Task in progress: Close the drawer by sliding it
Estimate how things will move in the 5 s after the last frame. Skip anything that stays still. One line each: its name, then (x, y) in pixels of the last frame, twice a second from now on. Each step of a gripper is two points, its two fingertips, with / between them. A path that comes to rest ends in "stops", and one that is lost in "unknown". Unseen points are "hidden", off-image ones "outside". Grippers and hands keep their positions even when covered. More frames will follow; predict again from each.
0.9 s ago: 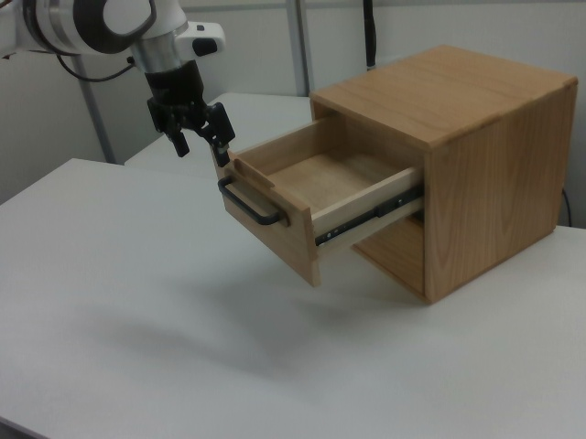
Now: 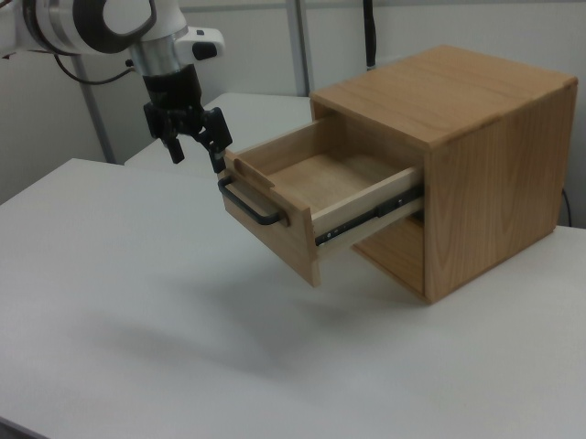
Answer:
wooden drawer with black handle: (319, 189) (319, 189) (327, 185) (337, 180) (351, 173) (366, 167) (381, 159) (396, 151) (411, 144) stops
gripper: (218, 169)/(180, 162) (222, 182)/(185, 177) (220, 209)/(218, 208) (261, 198)/(261, 198) (294, 173)/(294, 173) (300, 172)/(300, 172) (320, 163)/(319, 163) (344, 151)/(344, 151) (356, 145)/(356, 145) (354, 151)/(354, 151) (269, 142)/(269, 142)

